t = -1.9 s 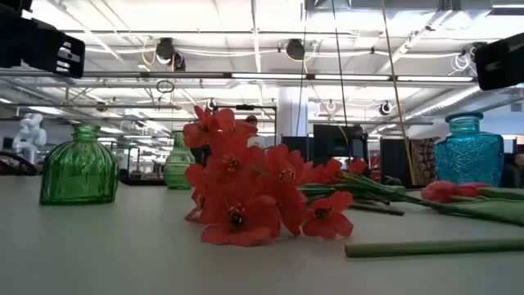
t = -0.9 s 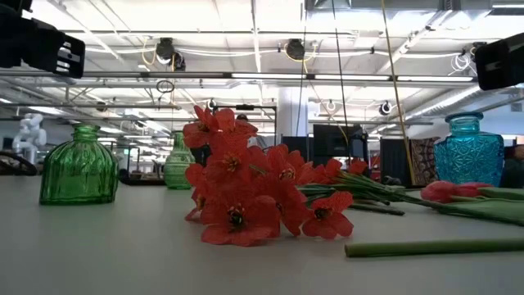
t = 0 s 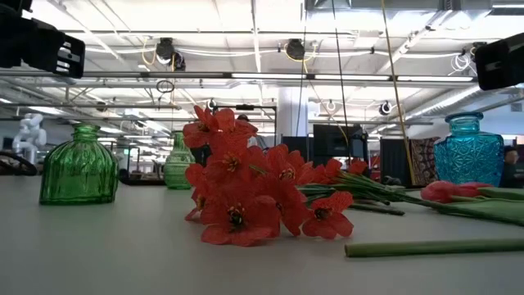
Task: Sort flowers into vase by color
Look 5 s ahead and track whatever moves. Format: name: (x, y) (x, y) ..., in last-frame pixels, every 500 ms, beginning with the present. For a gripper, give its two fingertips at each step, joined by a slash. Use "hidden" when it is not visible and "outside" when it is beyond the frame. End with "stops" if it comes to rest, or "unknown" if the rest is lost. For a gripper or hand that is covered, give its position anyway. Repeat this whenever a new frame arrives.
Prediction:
robot's left gripper: (63, 42)/(34, 33) (63, 42)/(34, 33) (63, 42)/(34, 33) (63, 42)/(35, 33) (66, 43)/(38, 35) (67, 39)/(40, 30) (75, 6)/outside (79, 4)/outside outside (90, 8)/outside (93, 10)/outside
robot's right gripper: outside/(518, 56) outside/(518, 56) outside/(518, 55) outside/(518, 55) outside outside outside outside outside/(476, 11) outside/(478, 27) outside/(466, 48)

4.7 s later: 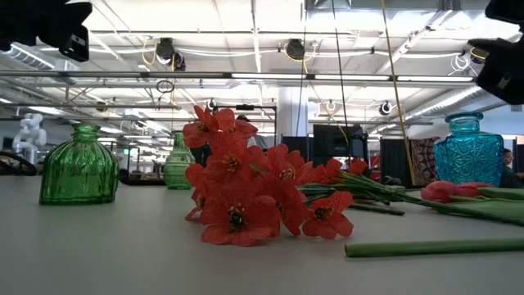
robot's left gripper: (90, 9)/outside (93, 10)/outside (93, 11)/outside (93, 11)/outside (122, 50)/(118, 41) (122, 65)/(122, 58) stops
robot's right gripper: outside/(473, 42) outside/(460, 56) outside outside outside outside (421, 7)/(391, 40) (390, 62)/(394, 96) (369, 101)/(383, 121) (373, 136)/(391, 150) (366, 180)/(387, 187)

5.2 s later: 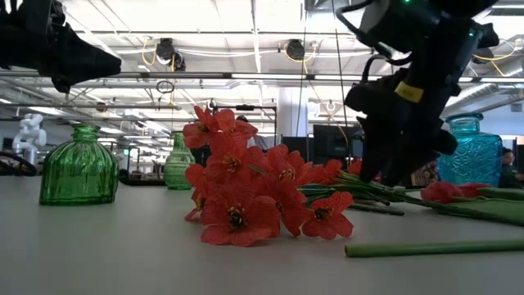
large red poppy bunch: (266, 185) (266, 185) (258, 169) (271, 179) (279, 186) stops
small red flower bunch: (373, 187) (373, 187) (371, 189) (372, 189) (356, 165) (305, 102) (253, 39) (226, 12) (219, 6) stops
pink tulips with leaves: (479, 199) (479, 199) (479, 199) (489, 199) stops
robot's left gripper: (122, 68)/(121, 62) (121, 70)/(121, 64) (121, 70)/(121, 64) (121, 70)/(121, 65) (121, 70)/(121, 65) (121, 69)/(121, 64) (121, 63)/(118, 55) (120, 39)/(113, 28) (142, 29)/(131, 6) (172, 1)/outside outside
robot's right gripper: (362, 183)/(384, 189) (347, 177)/(370, 186) (352, 200)/(371, 203) (353, 195)/(362, 197) (336, 173)/(336, 173) (288, 100)/(288, 100) (244, 34)/(245, 35) outside outside outside outside

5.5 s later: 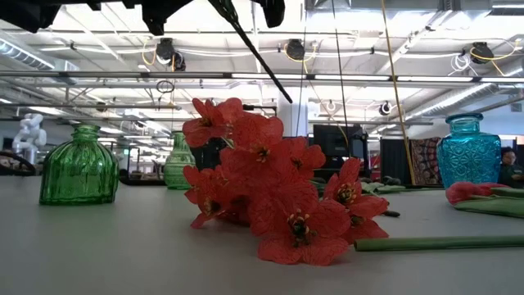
small red flower bunch: (221, 6) (220, 7) (220, 9) (212, 14) (190, 22) (173, 24) (168, 27) (173, 34) (184, 43) (189, 53) (188, 64)
robot's left gripper: outside outside outside outside (195, 4)/(196, 3) (175, 20)/(175, 20) (167, 30)/(168, 30) (178, 23)/(179, 23) (188, 34)/(189, 34) (193, 54)/(193, 54) (187, 62)/(188, 62)
robot's right gripper: outside outside outside outside/(212, 2) (215, 4)/(224, 15) outside/(229, 4) outside outside outside/(237, 1) (246, 16)/(259, 23) (258, 54)/(270, 57)

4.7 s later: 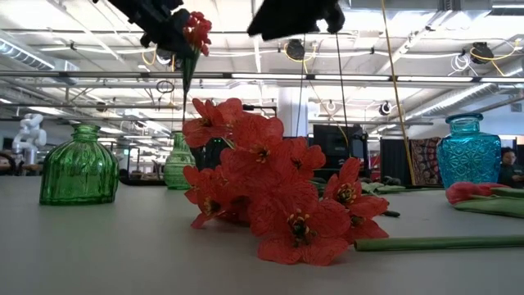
small red flower bunch: (189, 57) (187, 69) (192, 96) (192, 102) stops
robot's left gripper: (191, 56)/(191, 56) (189, 66)/(190, 66) (187, 79)/(192, 78) (175, 84)/(180, 84) (157, 63)/(162, 59) (153, 64)/(153, 56) (173, 70)/(172, 61) (185, 79)/(183, 71) (192, 91)/(190, 84) (198, 86)/(197, 79) (198, 87)/(196, 79)
robot's right gripper: (250, 35)/(263, 40) (258, 53)/(270, 56) (260, 55)/(273, 58) (260, 55)/(272, 59) (275, 77)/(287, 82) (283, 96)/(296, 106) (282, 149)/(296, 154) (286, 172)/(300, 175) (280, 187)/(295, 189) stops

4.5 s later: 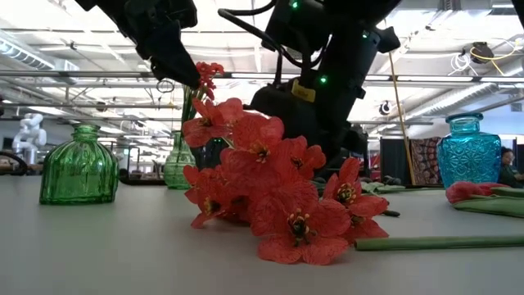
large red poppy bunch: (279, 186) (279, 186) (279, 186) (279, 186) (278, 187) (283, 186) (298, 187) (287, 194) (295, 199) stops
small red flower bunch: hidden hidden hidden hidden hidden (250, 184) (270, 147) (285, 36) (340, 2) (346, 0) hidden
robot's left gripper: (198, 86)/(197, 79) (198, 87)/(196, 79) (198, 87)/(196, 79) (198, 86)/(197, 79) (198, 86)/(196, 78) (202, 82)/(201, 74) (196, 47)/(191, 36) outside outside outside outside
robot's right gripper: (281, 188)/(296, 190) (281, 188)/(296, 190) (277, 186)/(292, 188) (277, 195)/(291, 196) (272, 198)/(284, 199) (278, 199)/(279, 199) (292, 145)/(293, 145) (306, 43)/(306, 43) outside outside outside

